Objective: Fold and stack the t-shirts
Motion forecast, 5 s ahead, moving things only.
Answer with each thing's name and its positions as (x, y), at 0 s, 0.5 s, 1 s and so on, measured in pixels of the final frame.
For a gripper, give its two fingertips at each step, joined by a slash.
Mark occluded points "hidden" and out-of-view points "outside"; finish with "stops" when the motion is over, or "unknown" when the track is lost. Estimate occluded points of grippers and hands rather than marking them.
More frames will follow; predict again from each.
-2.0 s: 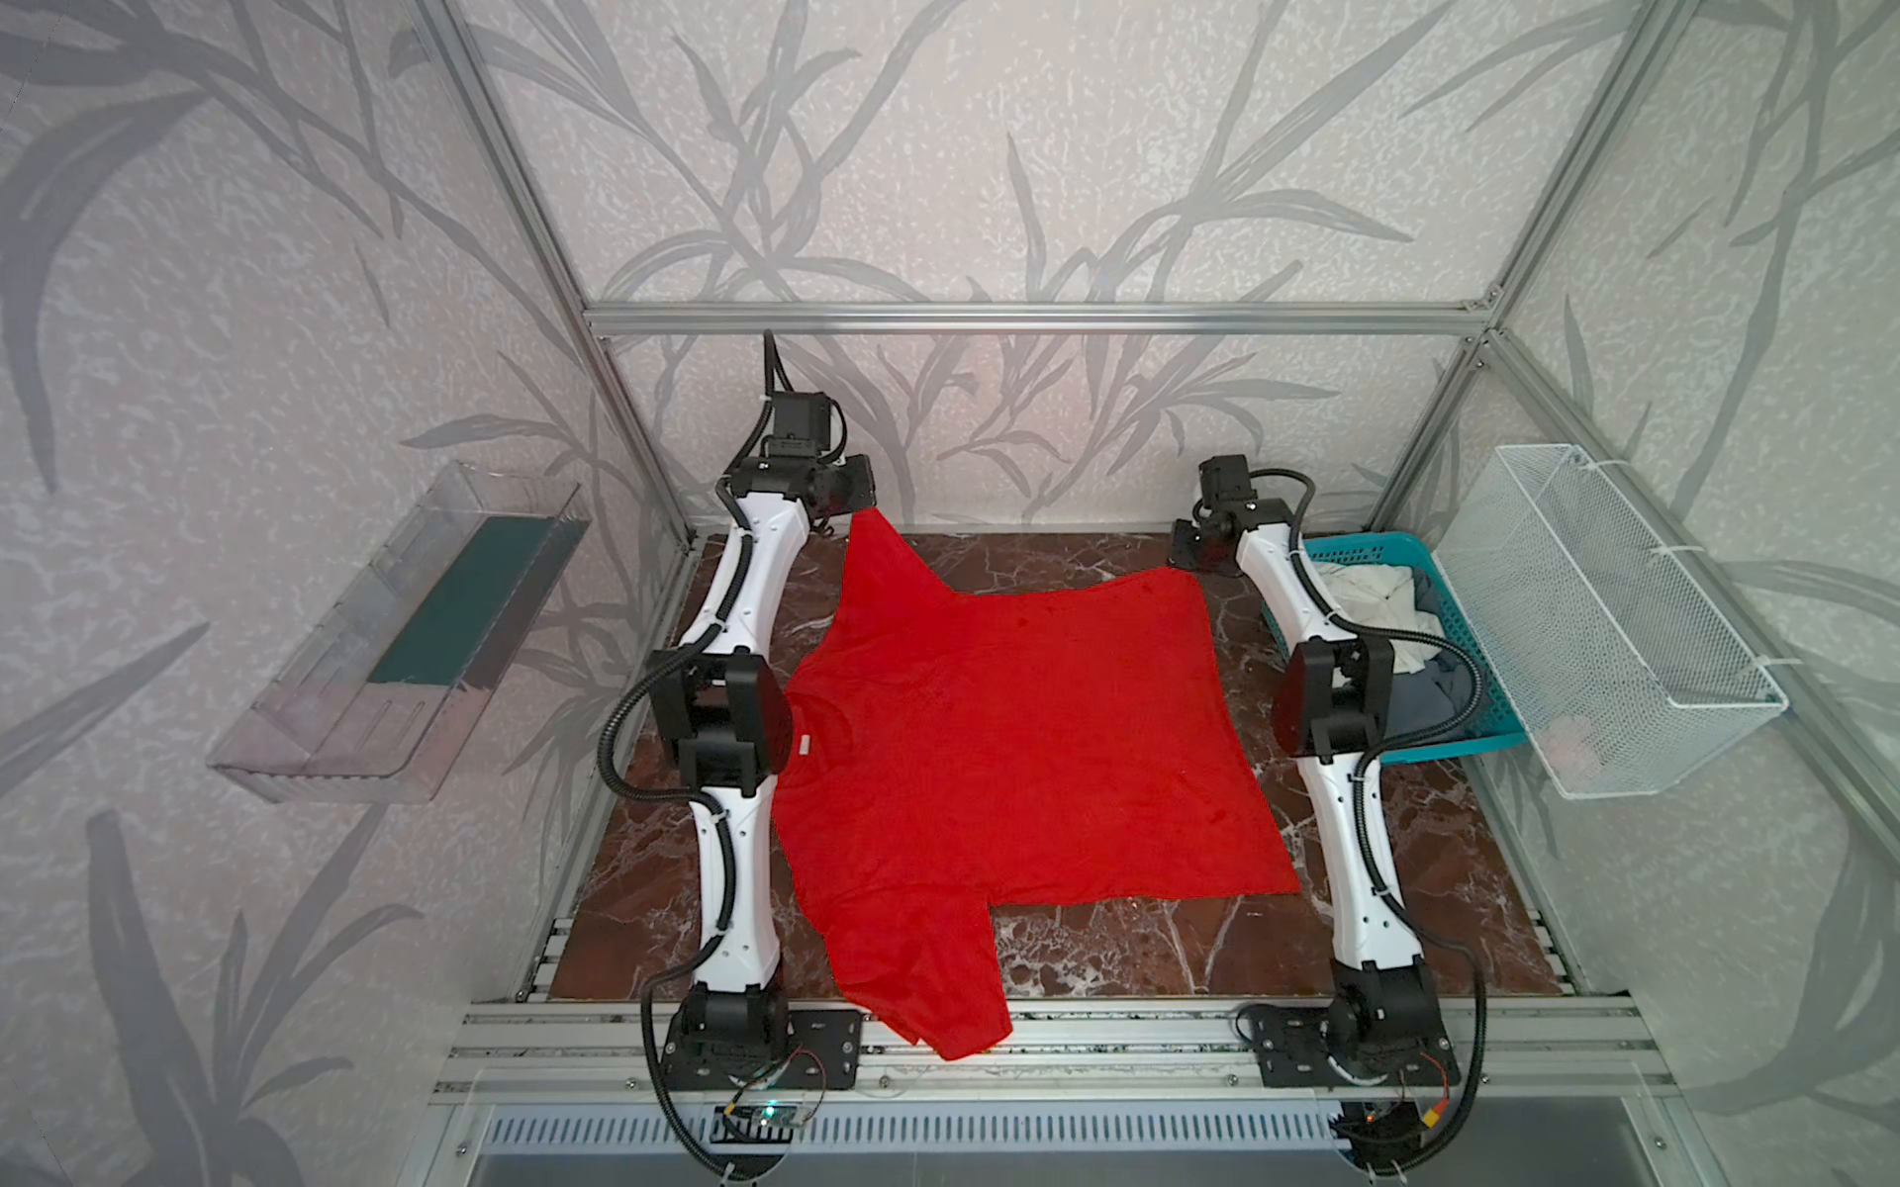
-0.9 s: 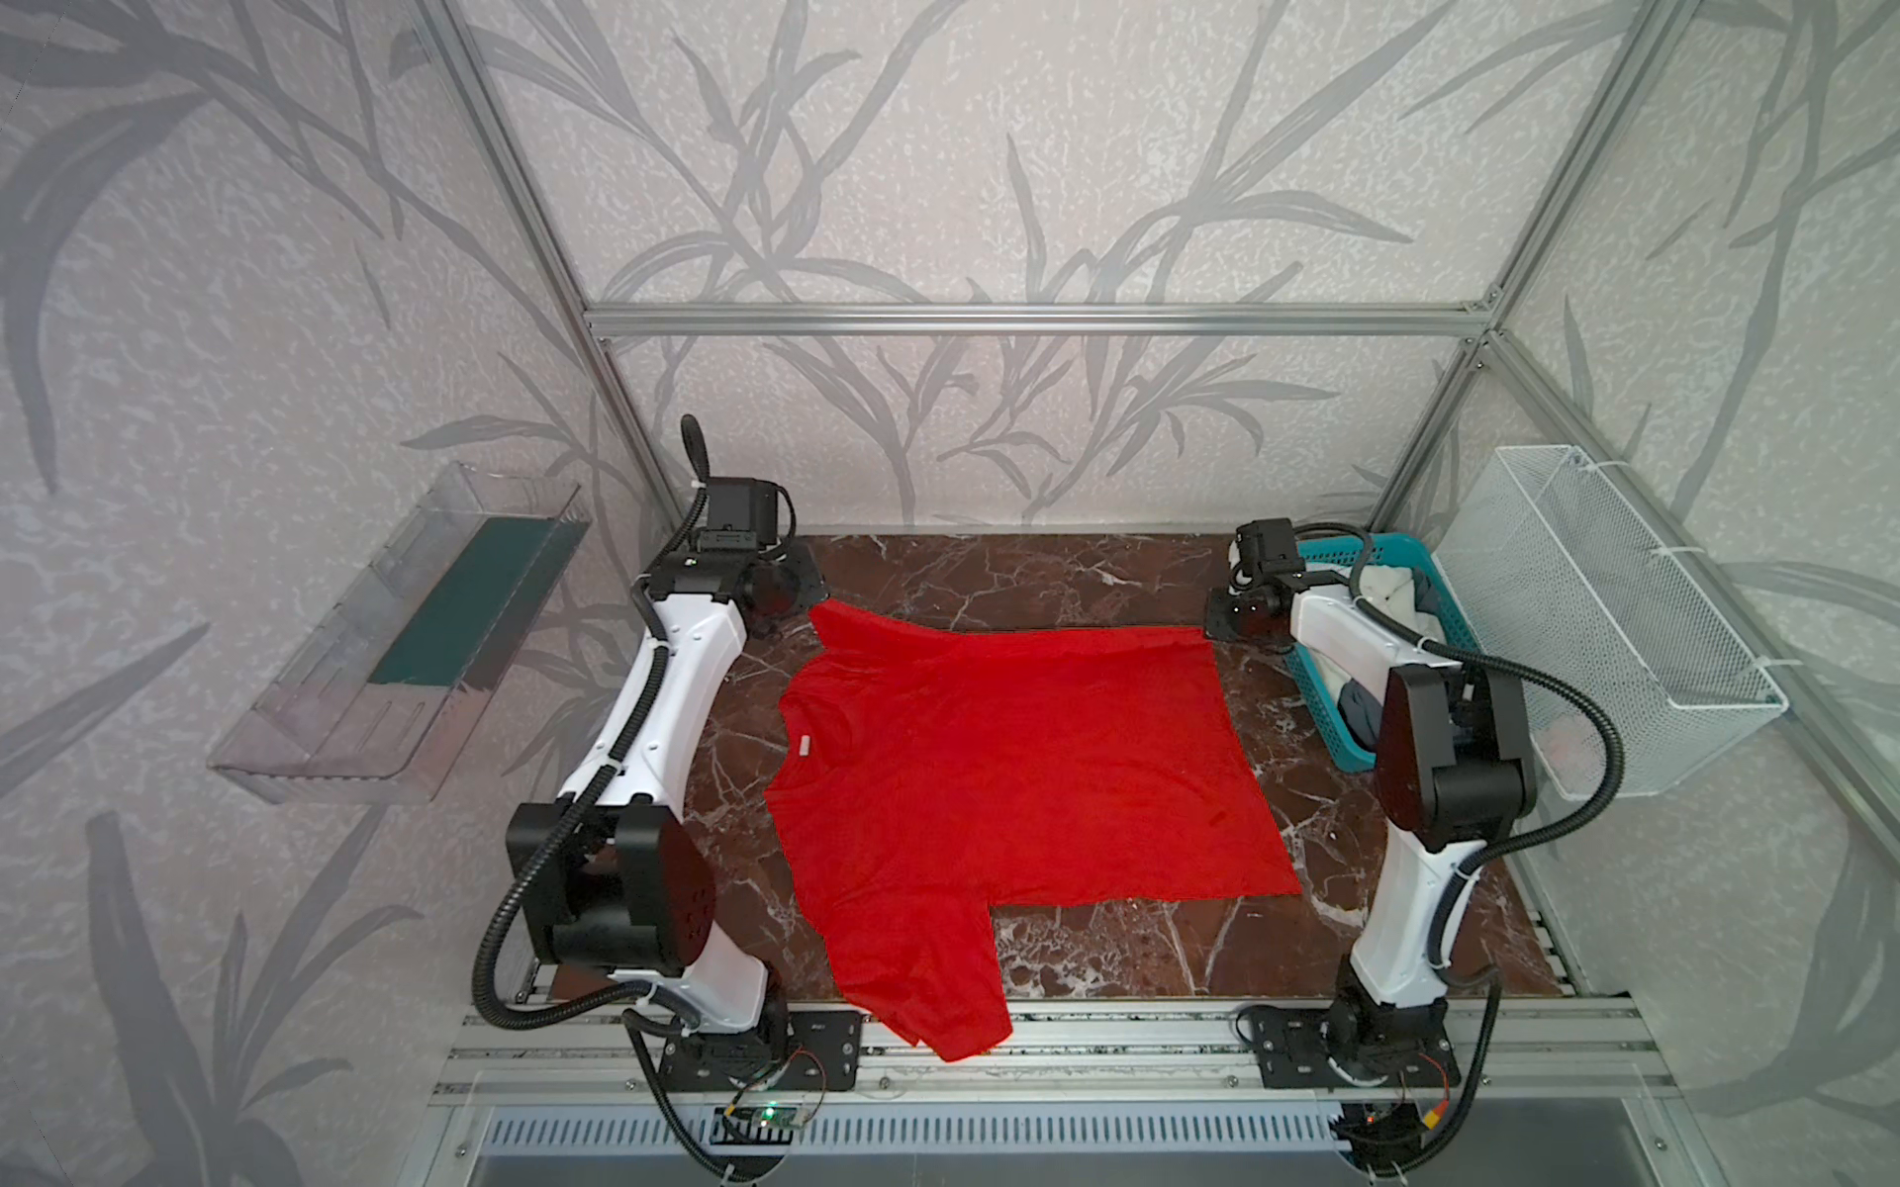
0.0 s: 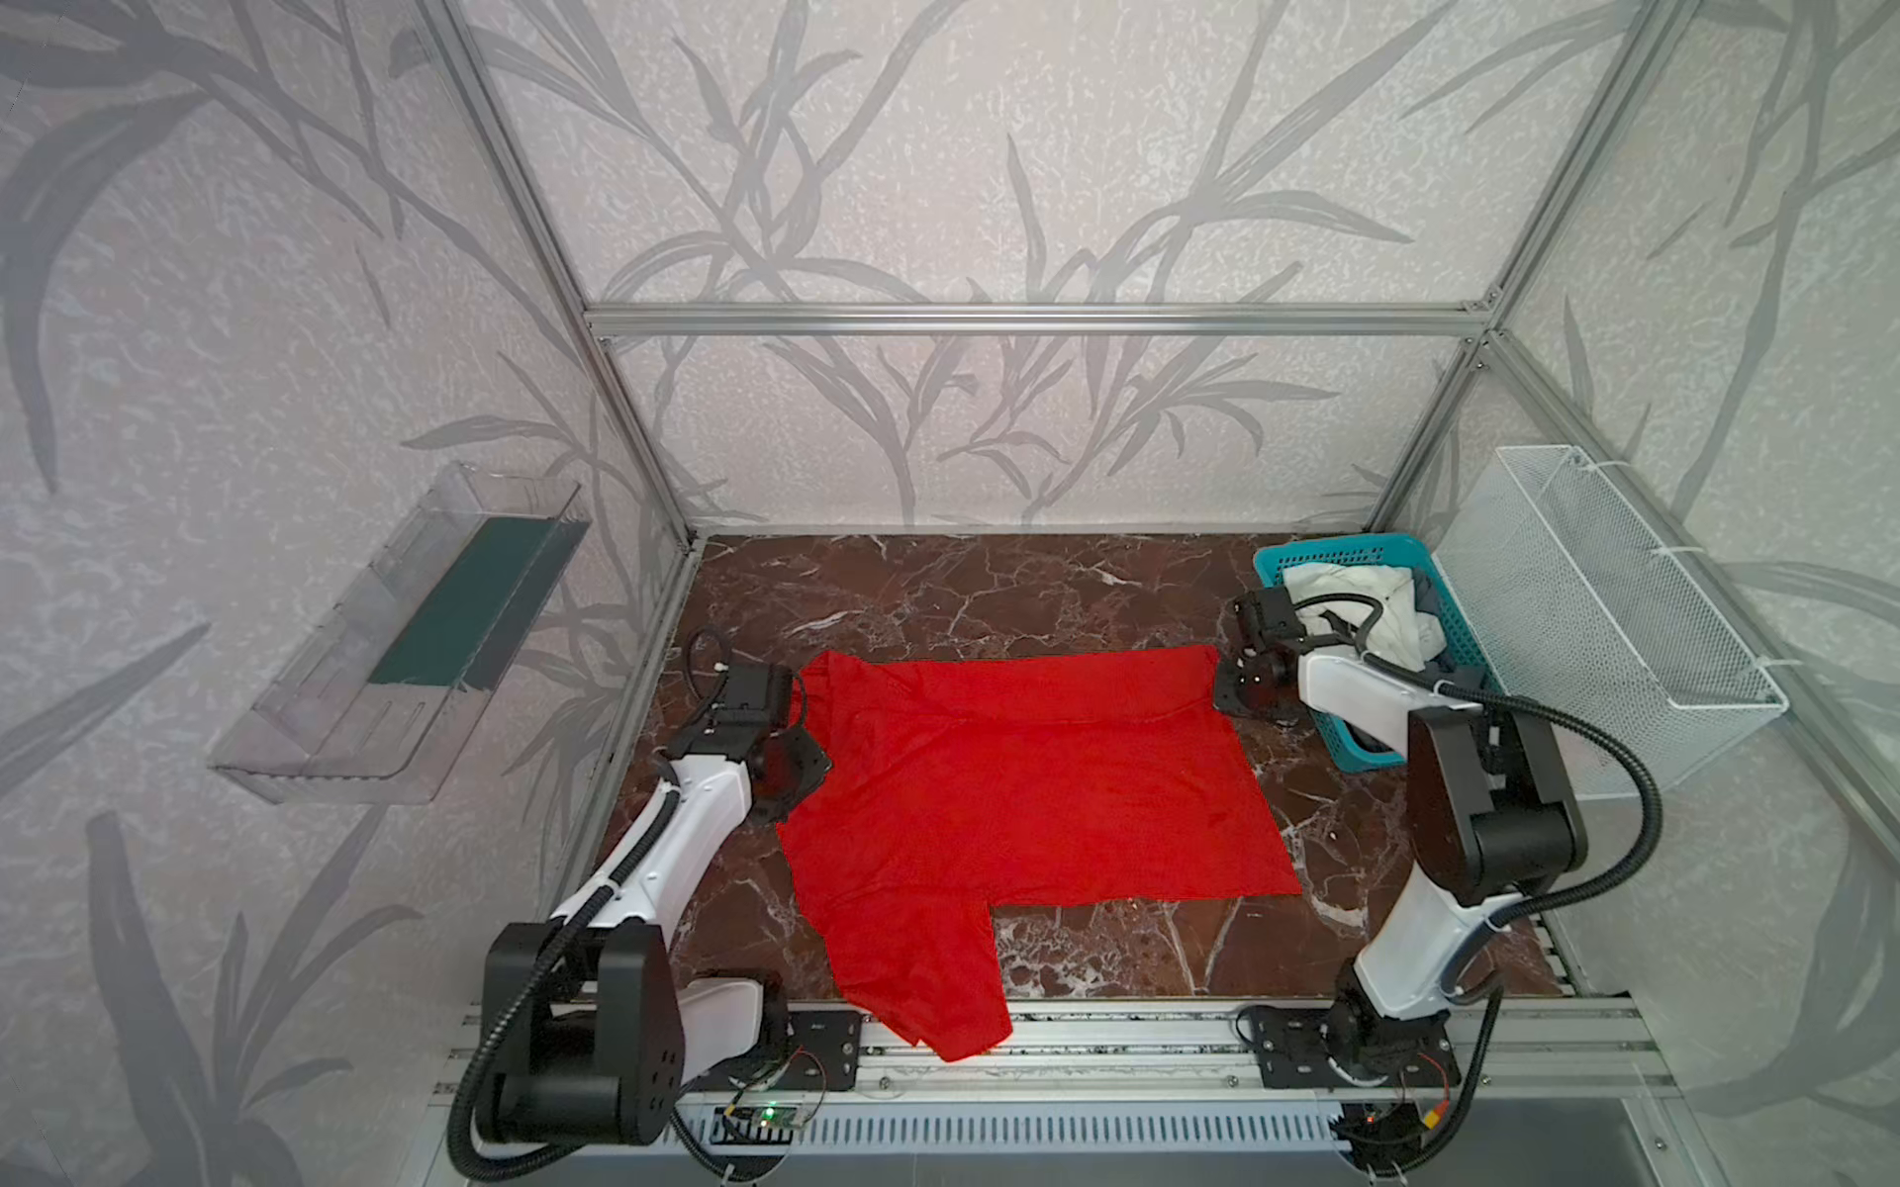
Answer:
robot's left gripper: (798, 784)/(809, 774) (853, 674)/(873, 662) (863, 698)/(885, 688) (880, 724)/(895, 718) (899, 751)/(899, 751) (931, 812)/(954, 810) (853, 674)/(873, 667) (834, 667)/(856, 656) (830, 673)/(830, 673) (790, 674)/(802, 666) (864, 677)/(878, 669)
robot's right gripper: (1228, 696)/(1243, 699) (1150, 648)/(1179, 650) (1141, 680)/(1169, 683) (1139, 691)/(1167, 693) (1139, 690)/(1167, 693) (1140, 688)/(1169, 691) (1141, 686)/(1169, 690) (1139, 684)/(1167, 687) (1149, 680)/(1176, 684) (1155, 679)/(1180, 683) (1136, 667)/(1162, 670)

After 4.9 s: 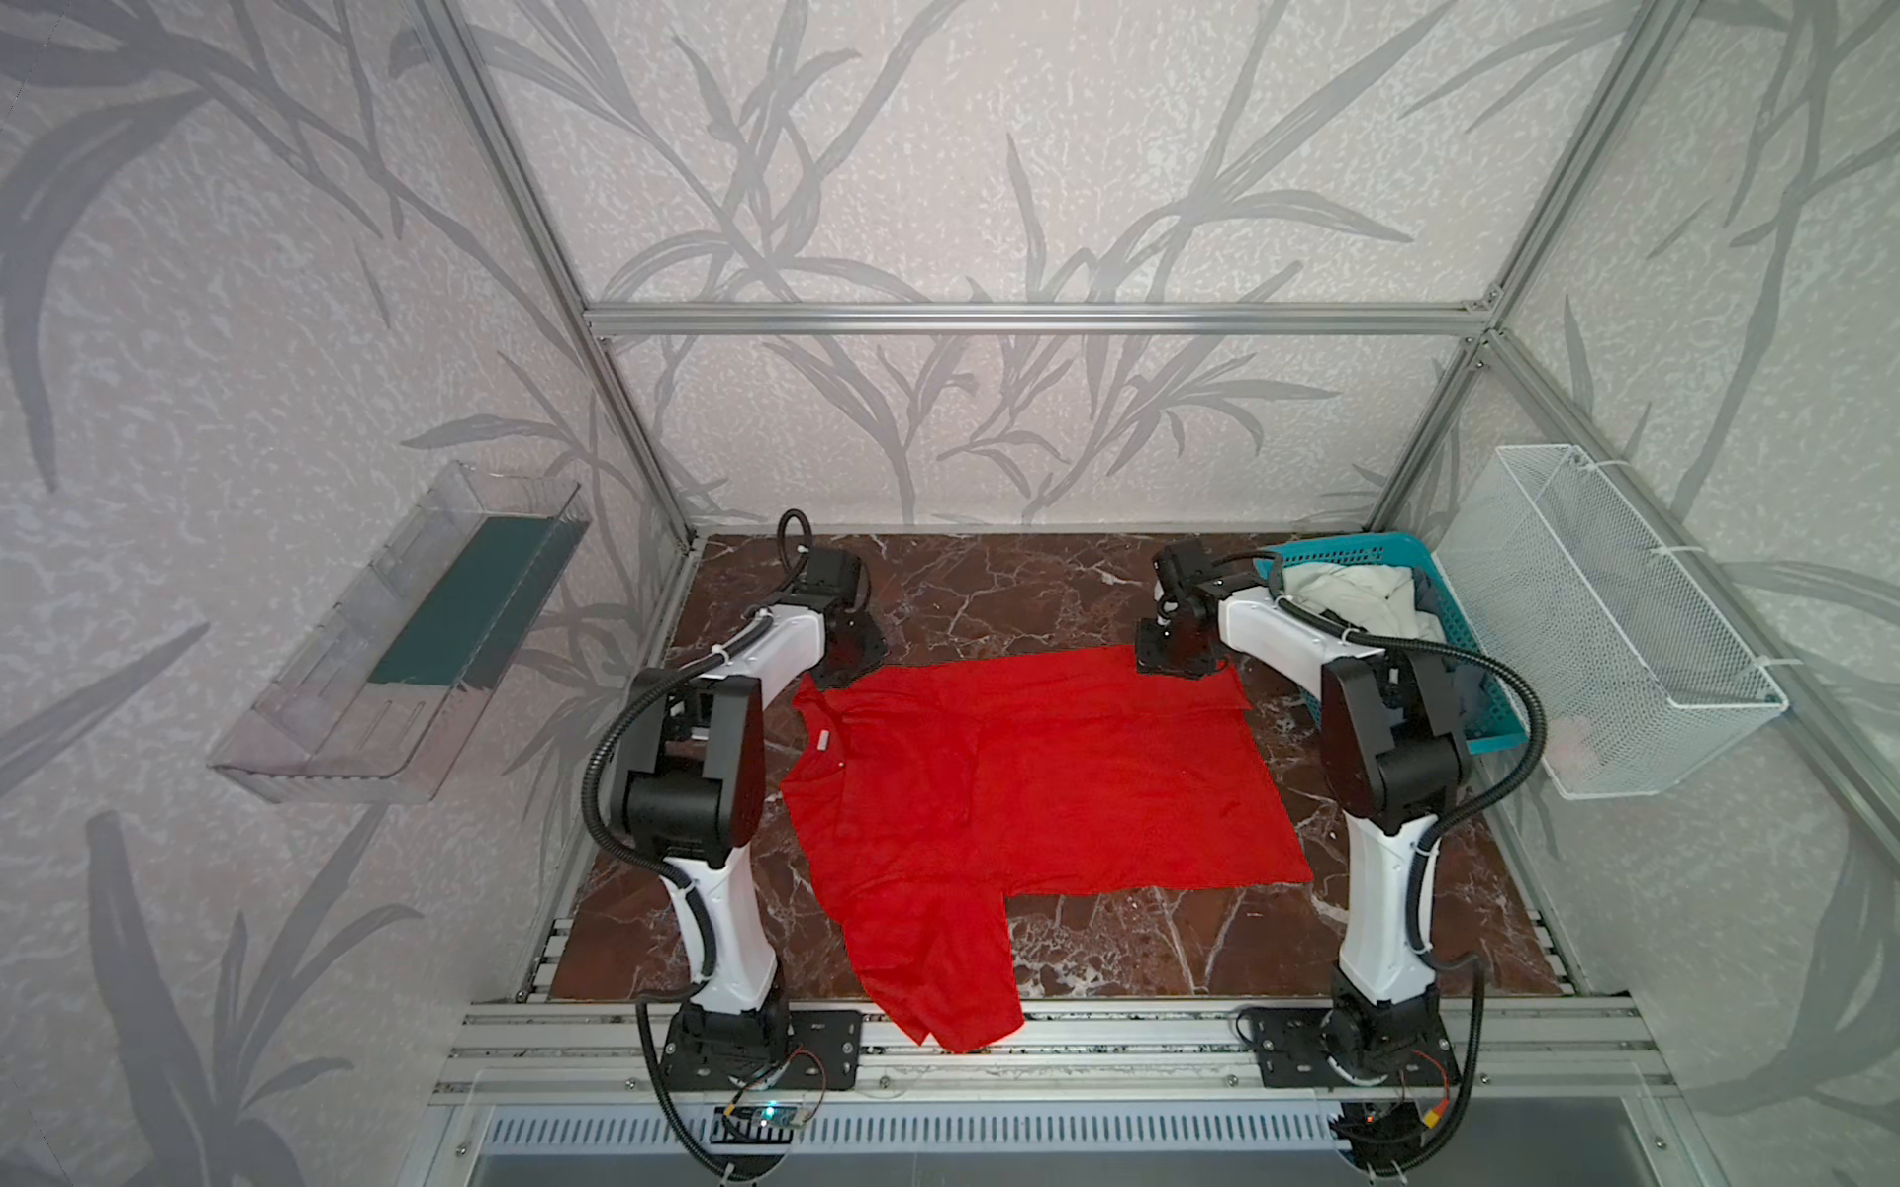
red t-shirt: (1015, 801) (1013, 778) (999, 712) (992, 709) (992, 709) (991, 709) (989, 709) (989, 709) (989, 709) (994, 704) (1006, 682)
robot's left gripper: (855, 668)/(868, 660) (868, 663)/(883, 655) (864, 573)/(882, 563) (851, 622)/(874, 610) (851, 892)/(880, 880) (866, 936)/(893, 922) (861, 928)/(861, 928) (856, 925)/(856, 925) (849, 917)/(849, 917) (826, 842)/(827, 842) (806, 728)/(806, 728)
robot's right gripper: (1138, 663)/(1164, 666) (1125, 655)/(1149, 658) (1110, 580)/(1133, 584) (1155, 651)/(1194, 655) (1194, 771)/(1239, 778) (1203, 768)/(1248, 777) (1214, 778)/(1254, 787) (1226, 782)/(1250, 789) (1238, 783)/(1239, 783) (1247, 775)/(1247, 775) (1241, 732)/(1242, 732)

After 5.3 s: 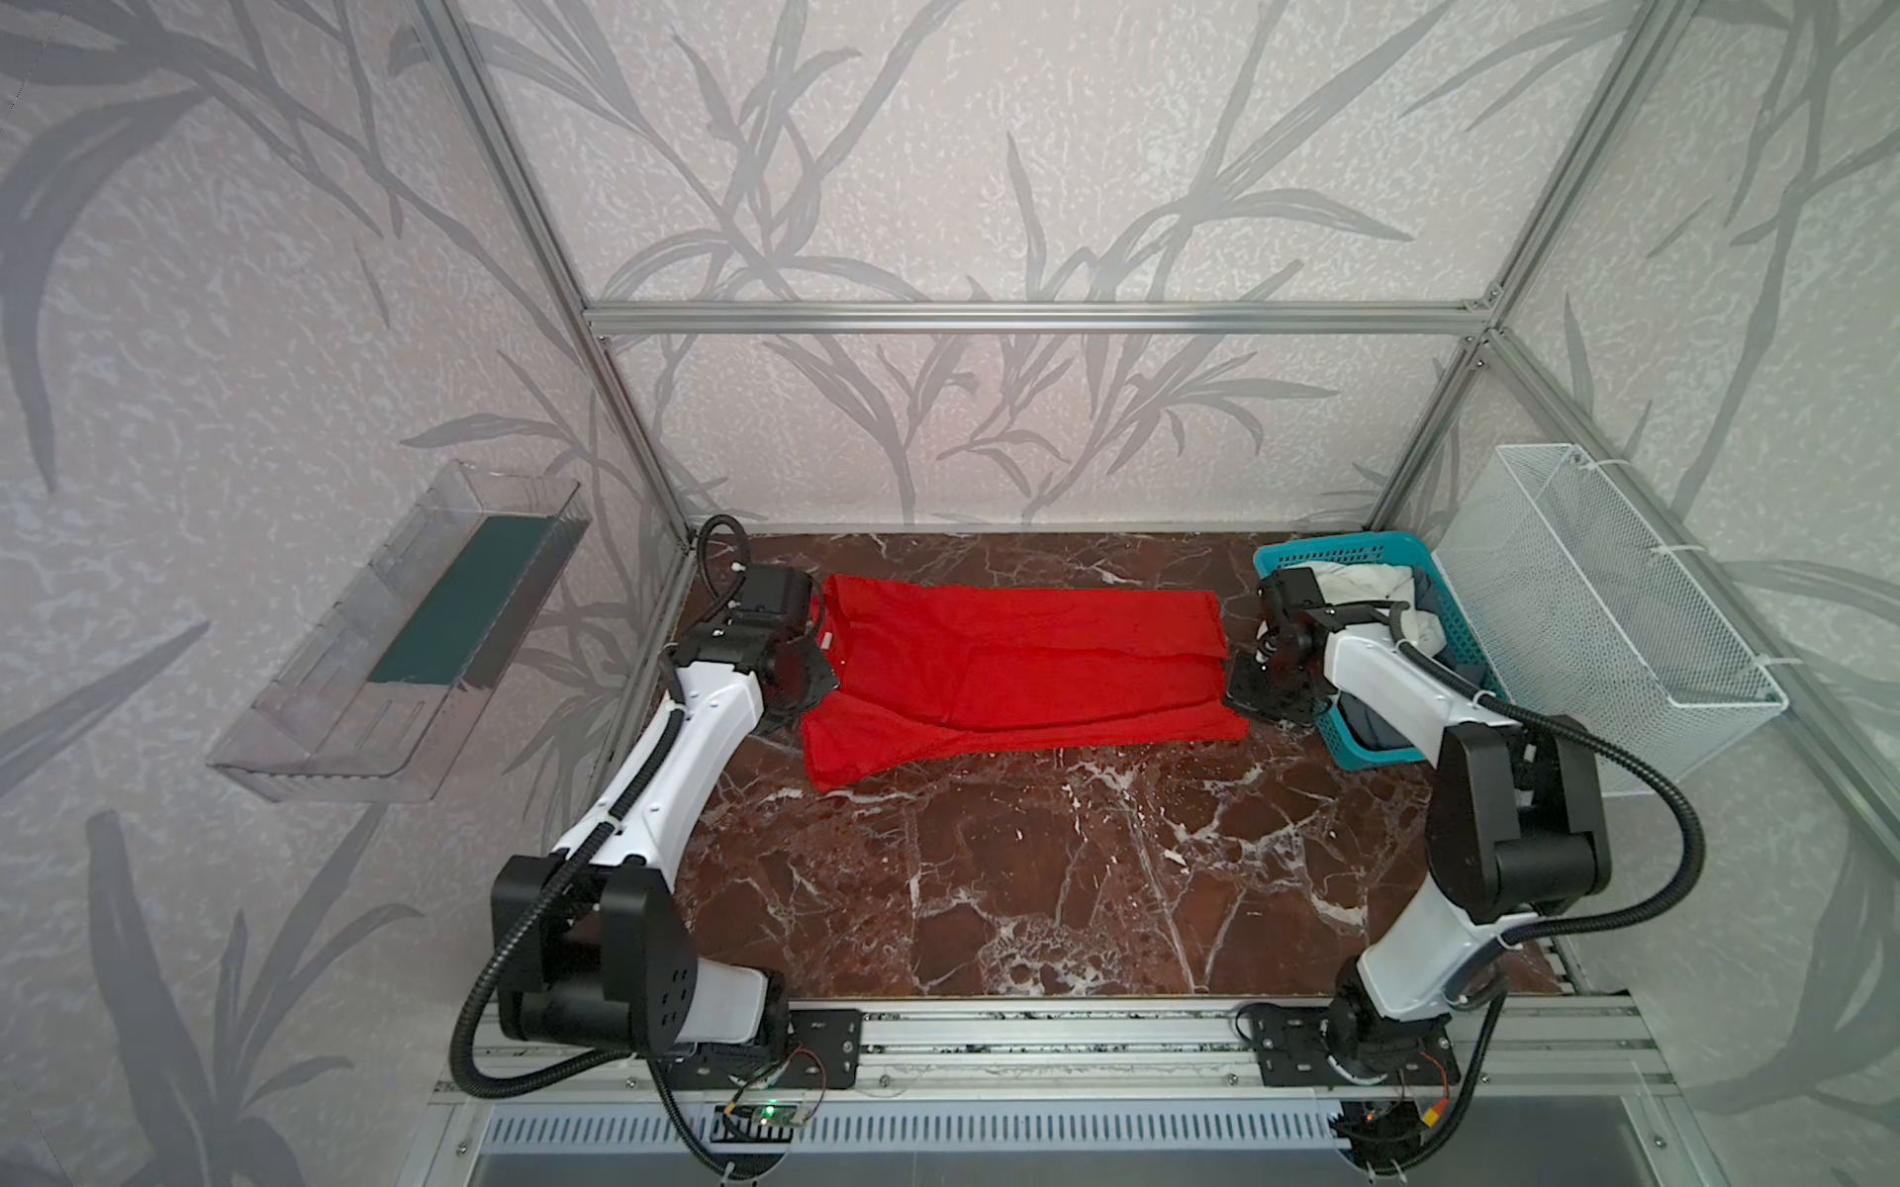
robot's left gripper: (800, 695)/(800, 695) (813, 613)/(813, 613) (828, 588)/(828, 588) (836, 582)/(846, 576) (849, 651)/(864, 643) (879, 671)/(895, 661) (877, 669)/(893, 659) (879, 678)/(892, 670) (887, 659)/(888, 659) (939, 558)/(947, 555) (904, 598)/(919, 592)
robot's right gripper: (1241, 710)/(1241, 710) (1238, 689)/(1239, 689) (1230, 678)/(1230, 679) (1205, 660)/(1229, 668) (1163, 689)/(1184, 695) stops

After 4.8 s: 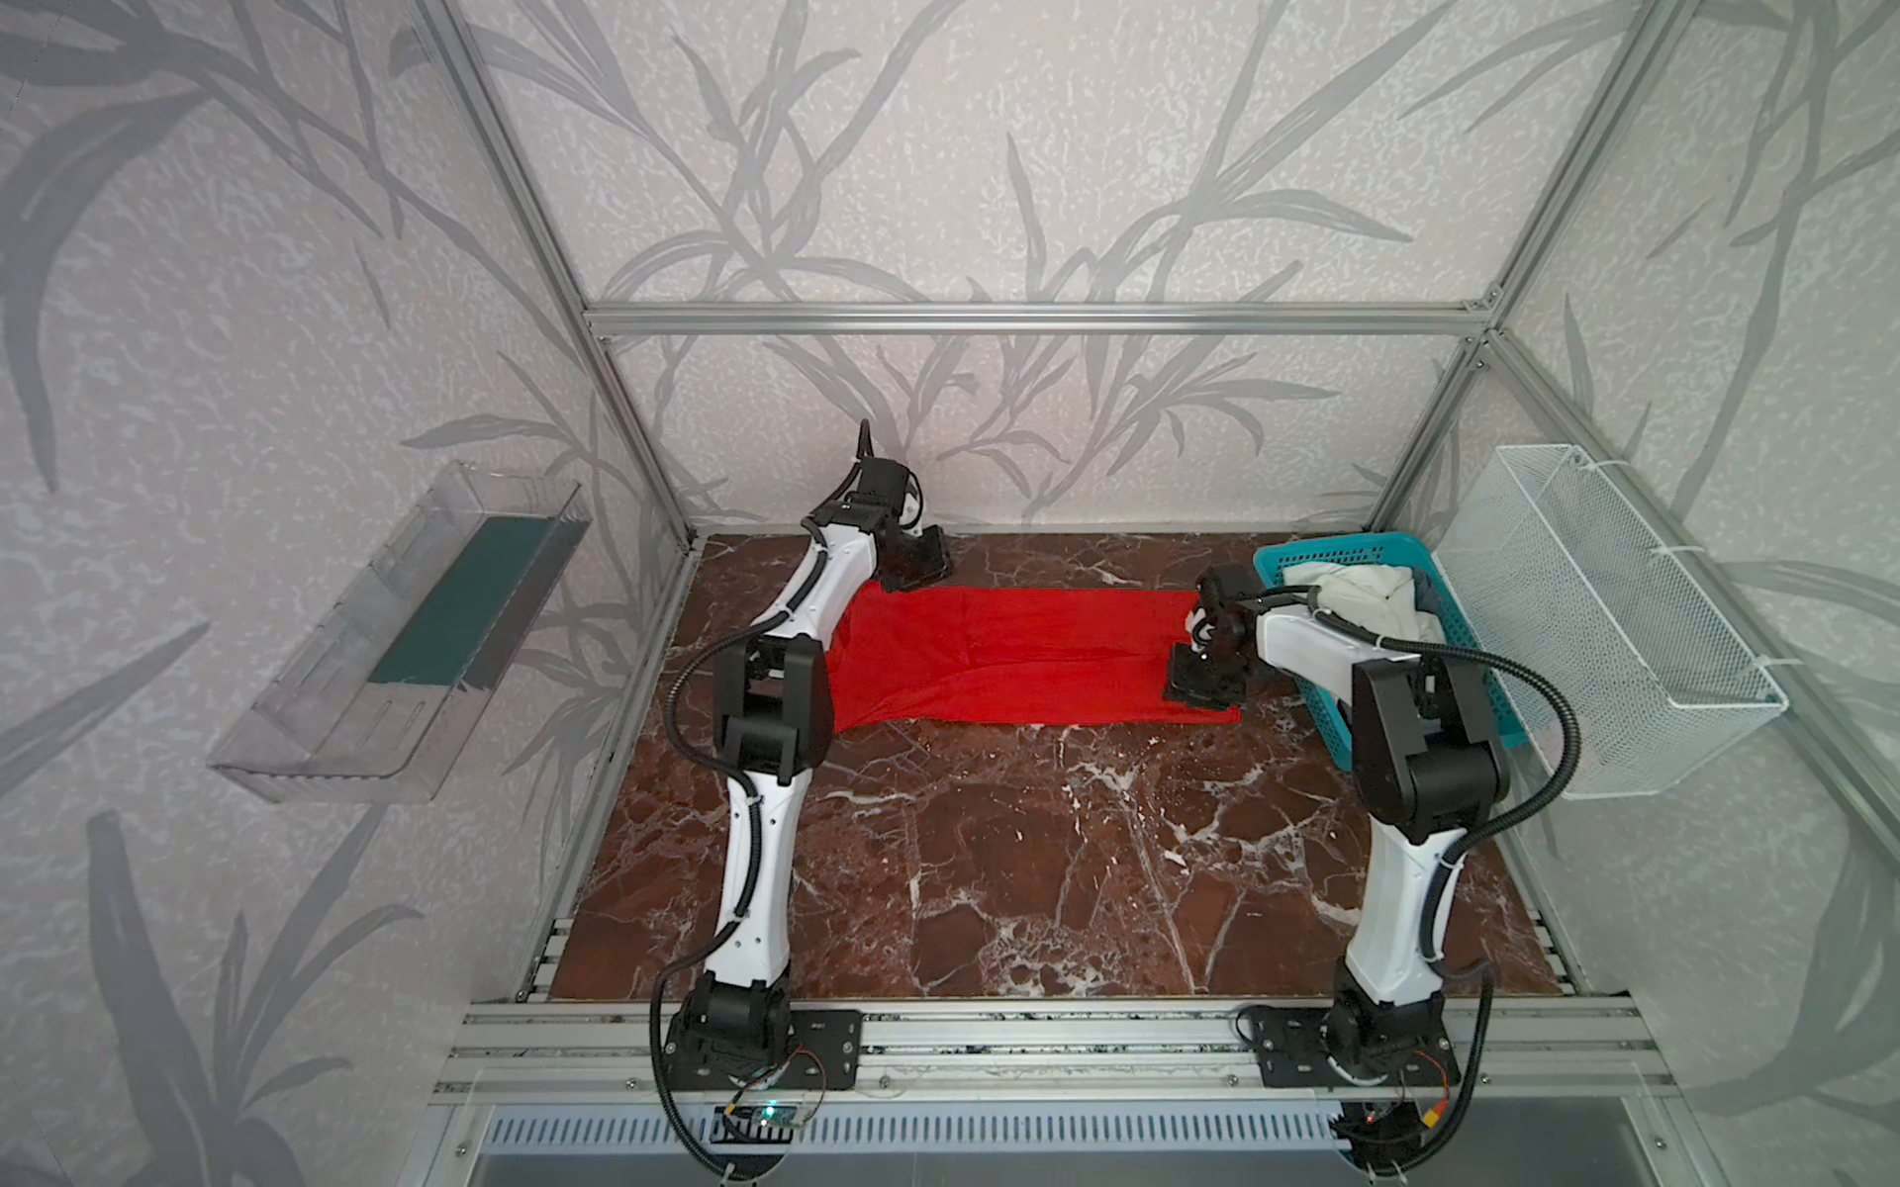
red t-shirt: (1012, 656) (1012, 656) (1020, 653) (1039, 675) (1036, 718) stops
robot's left gripper: (938, 573)/(951, 567) (874, 681)/(890, 675) (866, 657)/(881, 650) (902, 591)/(916, 585) (917, 545)/(932, 538) (954, 622)/(974, 616) (943, 634)/(963, 629) (935, 640)/(954, 635) (966, 613)/(985, 609) (987, 600)/(1004, 595) (938, 654)/(959, 648)
robot's right gripper: (1162, 695)/(1182, 700) (1140, 670)/(1161, 673) (1144, 701)/(1164, 705) (1088, 780)/(1107, 781) (1049, 833)/(1069, 831) (1123, 752)/(1145, 752) (1118, 778)/(1139, 778) (1118, 788)/(1138, 789) (1075, 819)/(1093, 819) (1083, 843)/(1105, 842) (1137, 812)/(1162, 814)

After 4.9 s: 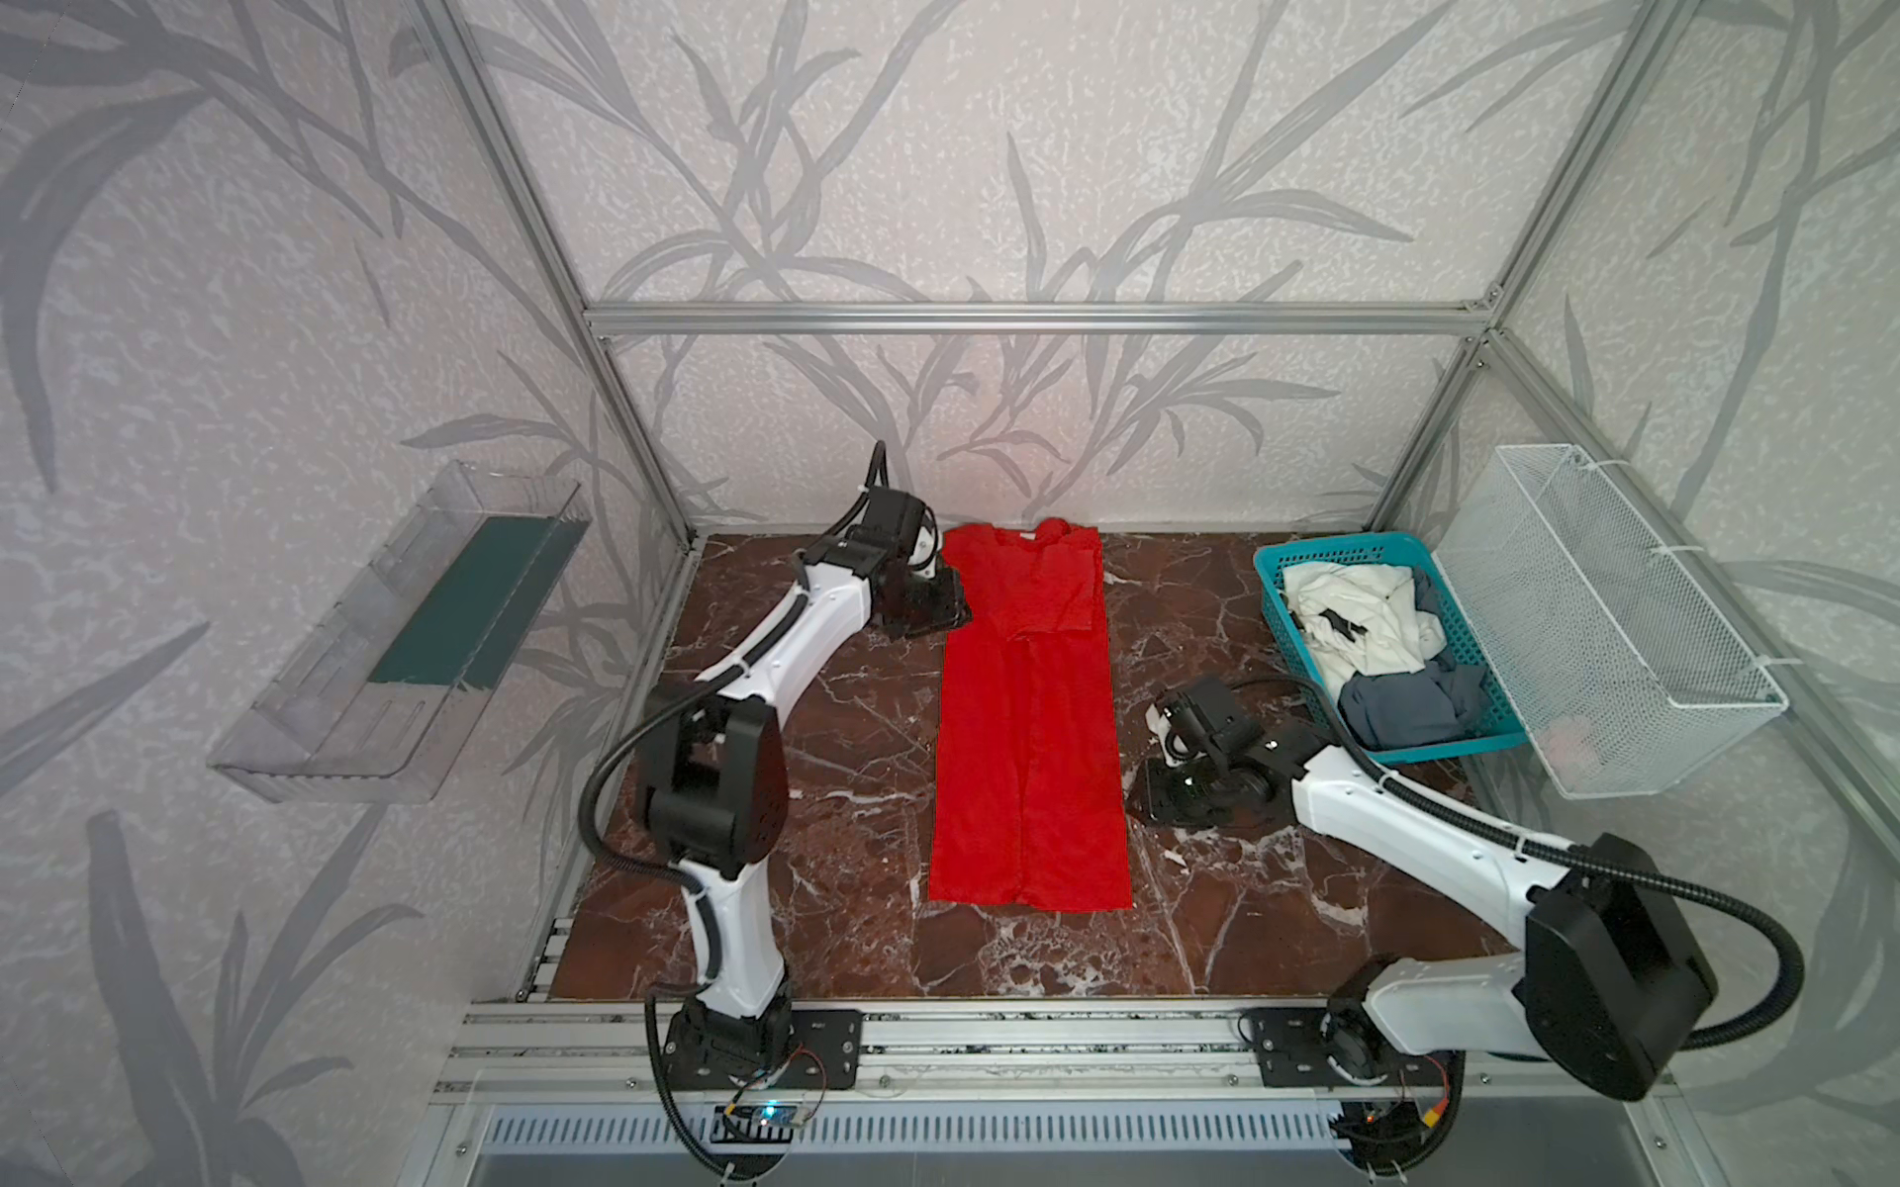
red t-shirt: (1027, 721) (1027, 721) (1027, 721) (1027, 721) (1027, 721) (1027, 723) (1030, 739) (1030, 736) (1027, 709) (1027, 677) (1027, 668)
robot's left gripper: (951, 621)/(971, 615) (889, 823)/(911, 815) (908, 888)/(933, 878) (919, 895)/(944, 886) (930, 891)/(947, 885) (939, 895)/(939, 895) (938, 901)/(938, 901) (934, 887)/(934, 887) (935, 841)/(935, 841) (936, 754)/(936, 754) (938, 696)/(939, 696)
robot's right gripper: (1127, 807)/(1151, 808) (1149, 859)/(1176, 863) (1117, 875)/(1142, 879) (1107, 880)/(1130, 882) (1107, 889)/(1125, 891) (1127, 894)/(1127, 894) (1136, 904)/(1137, 904) (1148, 886)/(1148, 886) (1144, 839)/(1144, 839) (1136, 763)/(1136, 763) (1118, 710)/(1118, 710)

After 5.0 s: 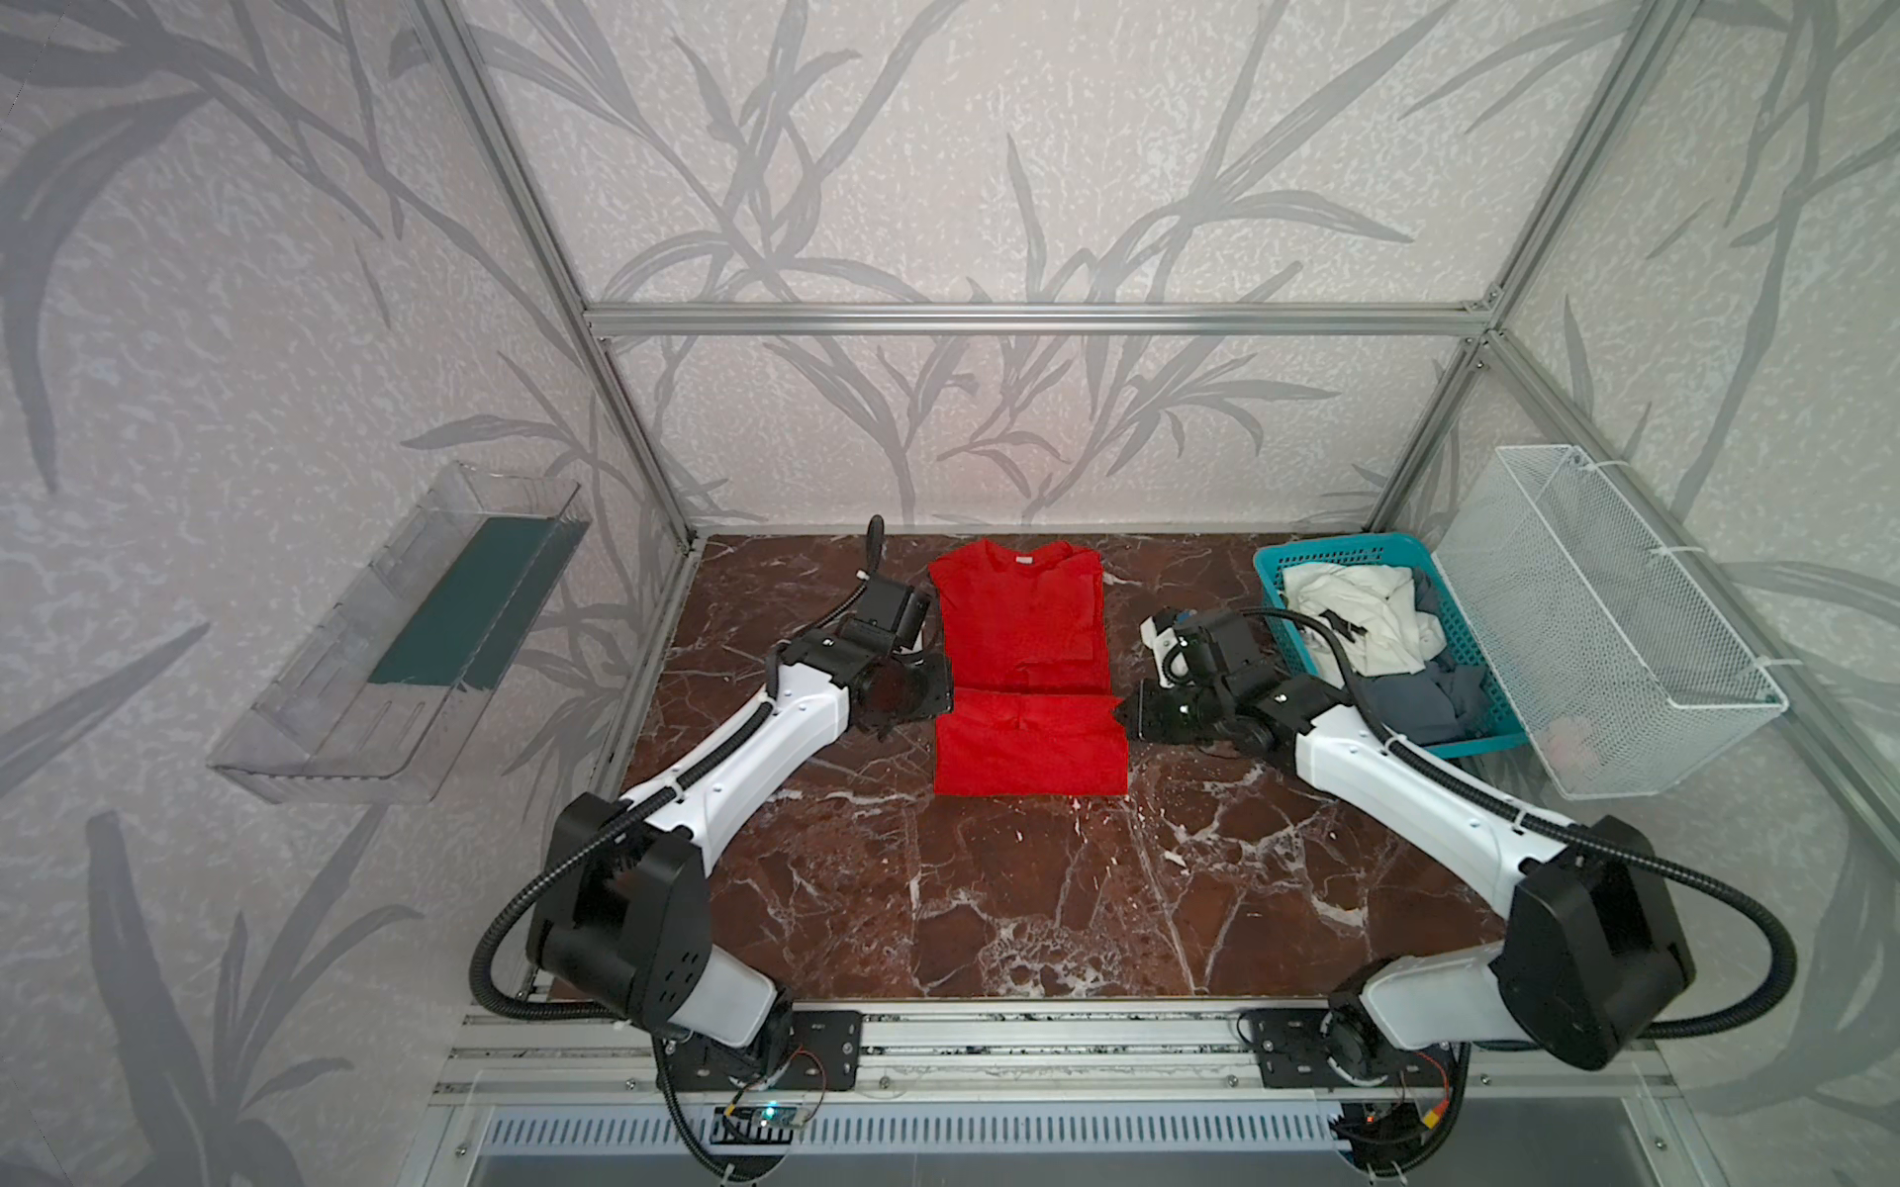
robot's left gripper: (938, 696)/(939, 696) (940, 681)/(940, 681) (945, 678)/(946, 678) (935, 675)/(948, 672) (974, 697)/(991, 695) (997, 715)/(1014, 714) (998, 648)/(1015, 648) (943, 667)/(958, 665) (947, 660)/(961, 656) (933, 669)/(946, 665) (988, 732)/(1002, 729)
robot's right gripper: (1118, 710)/(1118, 710) (1115, 696)/(1115, 696) (1109, 703)/(1109, 703) (1100, 684)/(1117, 686) (1082, 744)/(1094, 744) (1079, 778)/(1087, 779) (1080, 779)/(1088, 779) (1067, 717)/(1076, 717) (1070, 679)/(1078, 680) (1084, 682)/(1092, 683) (1090, 732)/(1099, 733)

